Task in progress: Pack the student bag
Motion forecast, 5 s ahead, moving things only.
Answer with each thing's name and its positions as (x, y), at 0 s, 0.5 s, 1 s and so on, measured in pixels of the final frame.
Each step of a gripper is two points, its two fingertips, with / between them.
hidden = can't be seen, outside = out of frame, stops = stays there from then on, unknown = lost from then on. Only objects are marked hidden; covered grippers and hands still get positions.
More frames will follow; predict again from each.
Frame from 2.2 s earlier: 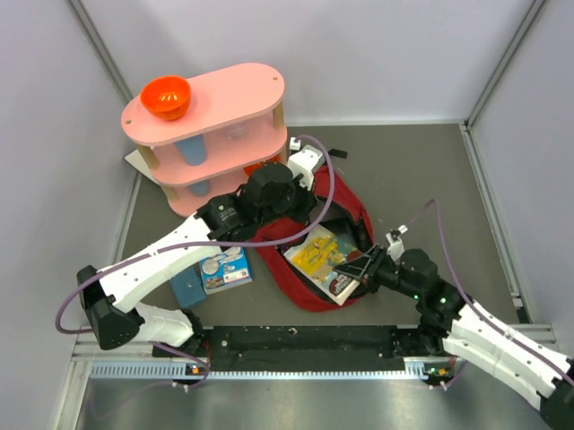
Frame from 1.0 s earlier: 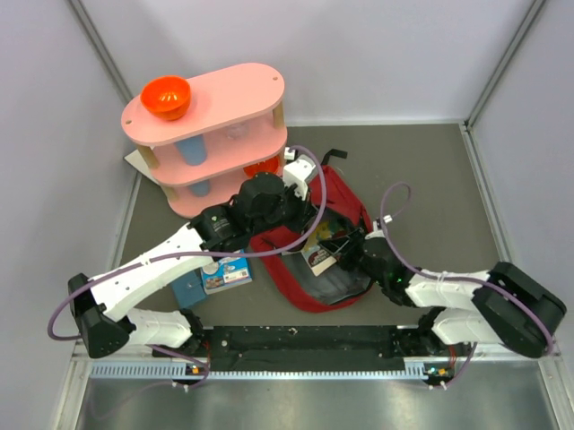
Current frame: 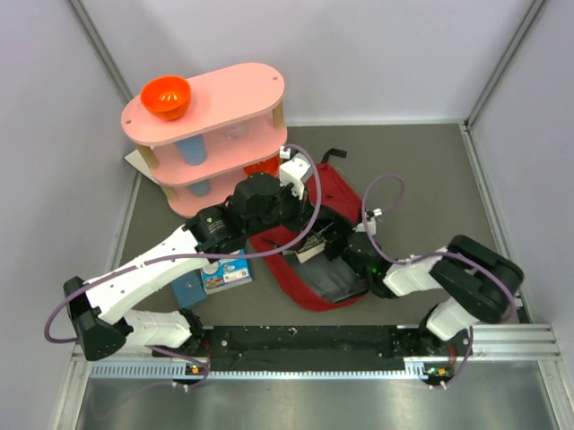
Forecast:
yellow book: (309, 231) (316, 243) (315, 243) (311, 240) hidden (307, 221) hidden hidden hidden hidden hidden
robot's left gripper: (317, 210)/(317, 210) (316, 211)/(316, 211) (315, 212)/(315, 212) (318, 215)/(318, 215) (316, 216)/(316, 216) (315, 216)/(315, 216) (312, 218)/(312, 218) (295, 230)/(319, 246) (254, 221)/(286, 227) (252, 244)/(281, 244) (253, 262)/(282, 261)
robot's right gripper: (308, 221)/(315, 236) (321, 246)/(325, 253) (320, 254)/(323, 260) (312, 233)/(313, 236) (302, 224)/(307, 234) (307, 229)/(319, 245) (344, 237)/(357, 250) (387, 229)/(410, 242) (368, 224)/(392, 236) (351, 220)/(374, 231) (355, 229)/(379, 239)

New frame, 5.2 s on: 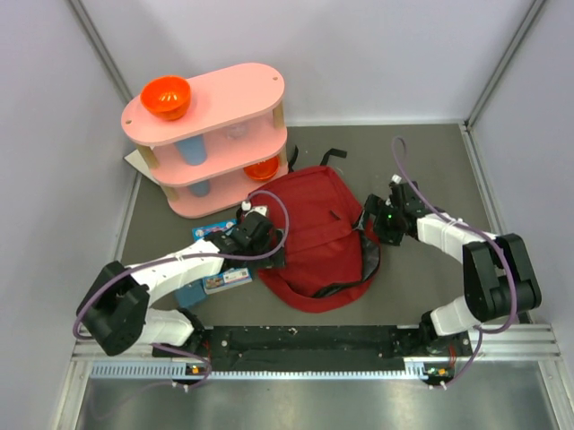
red backpack: (315, 238) (328, 238) (337, 238) stops
blue illustrated book: (222, 256) (222, 256) (222, 256) (222, 256) (222, 256) (222, 256) (223, 256) (229, 253) (235, 250) stops
robot's left gripper: (255, 263)/(283, 263) (276, 261)/(301, 264) (292, 241)/(317, 246) (243, 216)/(274, 215) (199, 230)/(226, 216) (191, 252)/(214, 233) (190, 265)/(213, 246) (209, 263)/(228, 248) (213, 262)/(224, 254) (217, 250)/(224, 245) (221, 249)/(223, 249)
robot's right gripper: (354, 230)/(376, 240) (368, 248)/(368, 248) (380, 239)/(401, 251) (379, 202)/(401, 212) (293, 230)/(318, 229) (250, 252)/(275, 247) (243, 259)/(266, 257) (244, 259)/(264, 259) (246, 256)/(259, 257) stops

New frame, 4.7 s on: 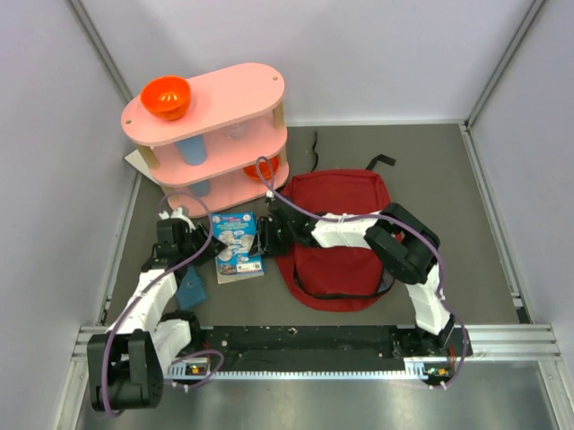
blue illustrated book: (238, 247) (238, 247) (239, 243) (250, 230) (263, 219) (275, 230) (281, 238) (282, 253) (283, 245) (285, 227) (293, 209)
robot's left gripper: (218, 252)/(226, 246) (221, 249)/(222, 248) (224, 243)/(224, 243) (227, 225)/(228, 224) (244, 219)/(244, 219) (257, 228)/(258, 228) (250, 220)/(262, 222) (270, 214)/(274, 222) (278, 227)/(278, 230) (270, 207)/(272, 207) (272, 193)/(274, 191)
robot's right gripper: (250, 257)/(260, 257) (248, 257)/(260, 258) (241, 256)/(260, 257) (255, 233)/(274, 234) (272, 236)/(288, 238) (277, 234)/(280, 235) (284, 241)/(285, 241) (284, 261)/(284, 259) (285, 259)/(286, 257) (304, 242)/(320, 242) (320, 232)/(330, 234)

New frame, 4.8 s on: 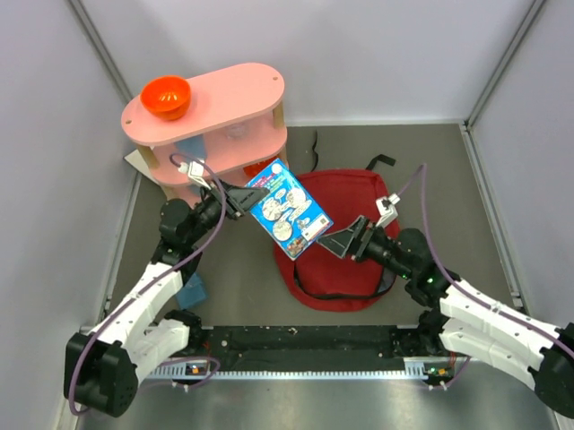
blue illustrated book: (289, 209) (300, 209) (337, 212) (385, 215) (431, 216) (436, 215) (431, 219) (432, 221) (428, 229) (404, 246) (366, 249)
robot's left gripper: (265, 190)/(267, 189) (281, 191)/(282, 190) (282, 193)/(283, 192) (281, 209)/(299, 212) (314, 249)/(332, 272) (336, 268)/(349, 297) (336, 282)/(342, 297) (337, 272)/(337, 272) (321, 193)/(321, 193) (331, 174)/(331, 174) (339, 178)/(339, 178)
robot's right gripper: (319, 238)/(332, 241) (314, 226)/(322, 230) (316, 225)/(316, 225) (375, 225)/(377, 226) (430, 231)/(434, 234) (435, 231)/(440, 233) (430, 233)/(434, 236) (429, 236)/(433, 238) (430, 243)/(433, 245) (411, 261)/(413, 263) (358, 276)/(359, 278)

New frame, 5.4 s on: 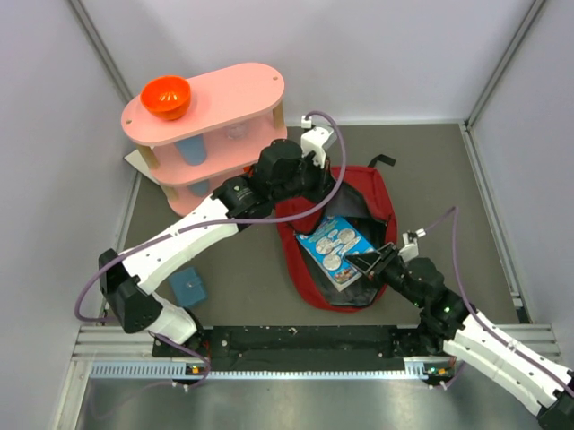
blue illustrated book: (337, 251) (368, 230) (354, 226) (346, 219) (347, 225) (349, 231) (346, 217) (347, 221) (345, 219) (344, 217) (343, 215)
robot's left gripper: (337, 184)/(337, 184) (349, 196)/(349, 196) (357, 206)/(357, 206) (355, 205)/(355, 205) (346, 205)/(346, 205) (347, 206)/(347, 206) (348, 207)/(348, 207) (348, 207)/(348, 207) (349, 208)/(349, 208) (345, 216)/(345, 216) (342, 225)/(342, 225)
robot's right gripper: (346, 257)/(347, 259) (372, 237)/(373, 240) (355, 230)/(356, 233) (346, 222)/(348, 226) (345, 227)/(352, 243) (354, 243)/(355, 246) (334, 219)/(342, 234) (350, 238)/(355, 248) (346, 240)/(346, 240) (350, 229)/(356, 239) (399, 241)/(408, 255)

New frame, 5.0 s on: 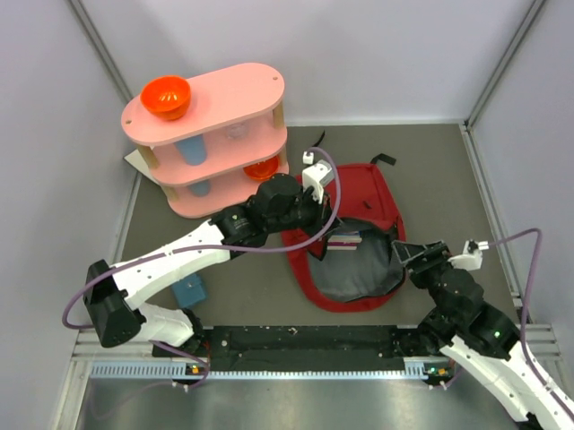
red backpack: (343, 236) (343, 237) (343, 237) (343, 237) (343, 237) (343, 237) (343, 237) (343, 238) (341, 240) (333, 238) (322, 227)
robot's left gripper: (341, 223)/(341, 223) (347, 268)/(354, 280) (291, 209)/(318, 225) (276, 222)/(300, 225) (276, 211)/(300, 210) (273, 217)/(296, 216) (271, 218)/(294, 217) (284, 221)/(292, 220) (285, 232)/(285, 232) (275, 255)/(275, 255) (274, 256)/(274, 256)
robot's right gripper: (395, 242)/(404, 255) (415, 227)/(437, 244) (398, 235)/(426, 249) (388, 242)/(413, 260) (383, 246)/(407, 263) (381, 248)/(405, 265) (381, 246)/(405, 263) (385, 248)/(406, 264) (389, 254)/(396, 259) (366, 228)/(372, 231) (347, 193)/(363, 199)

